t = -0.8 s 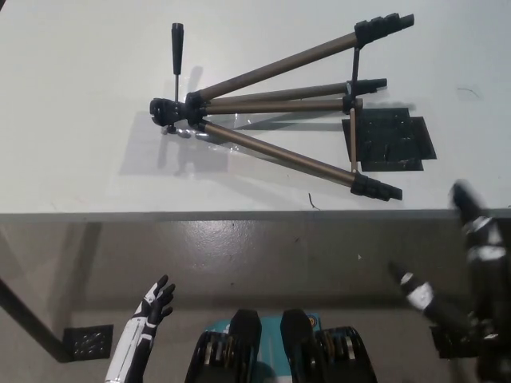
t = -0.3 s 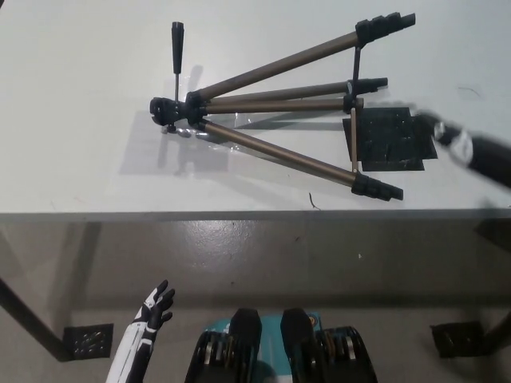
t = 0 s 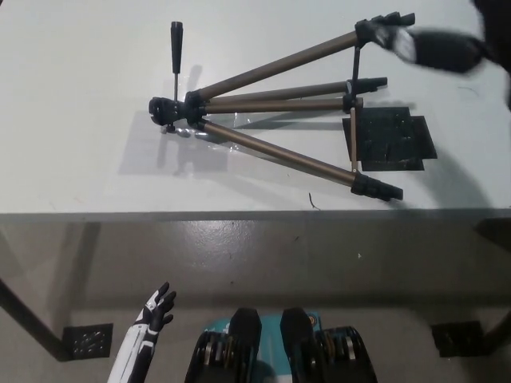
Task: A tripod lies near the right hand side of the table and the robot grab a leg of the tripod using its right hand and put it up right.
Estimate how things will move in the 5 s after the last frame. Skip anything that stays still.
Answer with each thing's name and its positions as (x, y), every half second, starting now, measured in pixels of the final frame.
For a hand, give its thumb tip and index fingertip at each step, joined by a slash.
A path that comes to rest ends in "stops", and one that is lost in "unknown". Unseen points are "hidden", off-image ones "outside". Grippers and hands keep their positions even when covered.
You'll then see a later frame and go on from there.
bronze and black tripod: (283, 105) (283, 105) (283, 105) (291, 103) (292, 107) (267, 60) (259, 13) (265, 41) (276, 52) stops
left robot hand: (172, 316)/(176, 292) (172, 319)/(176, 296) (170, 320)/(175, 298) (169, 318)/(175, 296) (169, 317)/(175, 296) (172, 317)/(177, 295) (175, 319)/(181, 298) (177, 321)/(184, 298) (176, 319)/(182, 298) (177, 320)/(183, 299) (178, 324)/(184, 302)
right robot hand: (359, 26)/(447, 0) (298, 8)/(345, 0) (264, 6)/(291, 0) (313, 54)/(327, 41) (319, 68)/(335, 54) (313, 38)/(305, 2) (326, 10)/(324, 0) (307, 76)/(301, 54) (319, 85)/(312, 66) (294, 89)/(330, 44) (295, 43)/(347, 12)

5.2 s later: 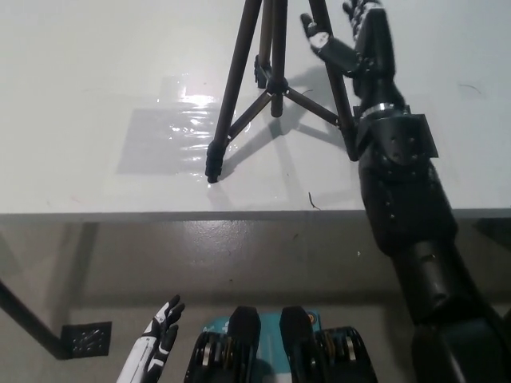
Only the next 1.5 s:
left robot hand: (177, 326)/(184, 304) (177, 329)/(184, 307) (177, 330)/(184, 309) (184, 317)/(189, 296)
right robot hand: (303, 15)/(354, 0) (356, 68)/(426, 2) (372, 237)/(450, 156) (318, 357)/(363, 259)

